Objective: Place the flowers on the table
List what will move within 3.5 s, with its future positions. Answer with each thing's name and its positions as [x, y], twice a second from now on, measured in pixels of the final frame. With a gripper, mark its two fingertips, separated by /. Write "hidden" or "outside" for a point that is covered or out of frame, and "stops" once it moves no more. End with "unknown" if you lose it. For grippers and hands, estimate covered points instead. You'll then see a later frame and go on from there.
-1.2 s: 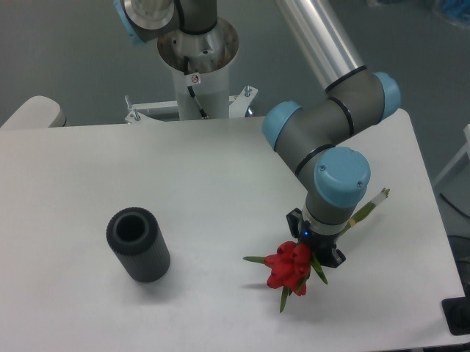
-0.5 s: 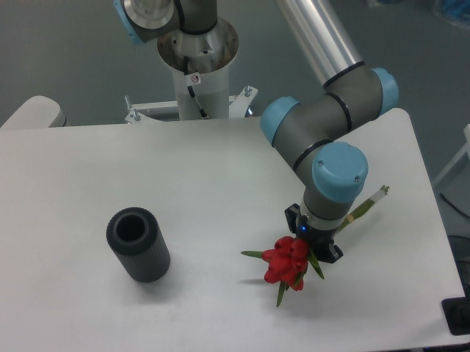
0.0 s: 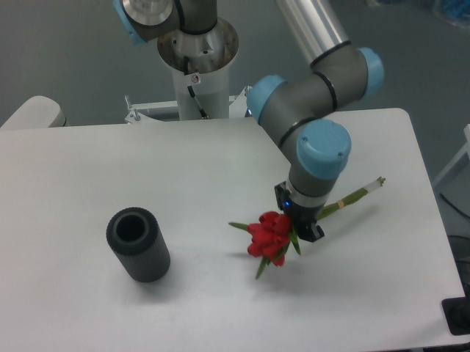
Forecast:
bouquet of red tulips: [298, 223] [262, 206] [227, 189] [209, 189] [206, 200] stops
gripper: [295, 233]/[289, 225] [263, 207]/[259, 198] [216, 195]/[214, 185] [201, 195]/[197, 168] [225, 202]/[216, 168] [282, 226]/[266, 192] [310, 253]/[290, 218] [318, 261]/[298, 227]

